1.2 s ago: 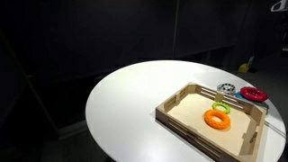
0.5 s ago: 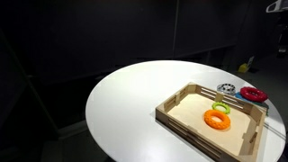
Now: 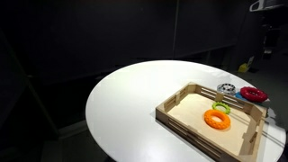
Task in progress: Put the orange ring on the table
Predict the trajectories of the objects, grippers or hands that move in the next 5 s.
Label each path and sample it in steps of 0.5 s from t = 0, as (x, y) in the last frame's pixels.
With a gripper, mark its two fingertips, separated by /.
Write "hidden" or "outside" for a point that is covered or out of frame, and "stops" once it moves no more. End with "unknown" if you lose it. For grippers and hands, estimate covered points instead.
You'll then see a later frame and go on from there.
robot gripper: (266, 59)/(265, 55) (244, 66)/(243, 62) (237, 86)/(236, 78) (238, 96)/(235, 86) (239, 104)/(235, 93) (235, 111)/(231, 99) (228, 115)/(222, 102) (225, 118)/(216, 105) (223, 119)/(214, 107) (220, 118)/(213, 110) (216, 114)/(214, 111)

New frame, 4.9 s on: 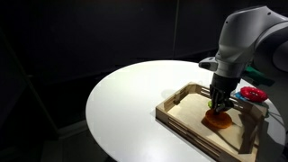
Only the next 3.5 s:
orange ring: (219, 118) (215, 113) (211, 100) (211, 87) (214, 88) (217, 88) stops
clear black-and-white ring: (226, 89) (226, 89) (226, 89) (227, 89) (230, 89) (233, 88) stops
robot gripper: (216, 114)/(214, 111) (214, 108)/(212, 105) (210, 96)/(210, 93) (214, 84)/(213, 81) (222, 81)/(221, 76) (230, 77)/(229, 72) (243, 68)/(242, 63) (256, 59)/(253, 55)

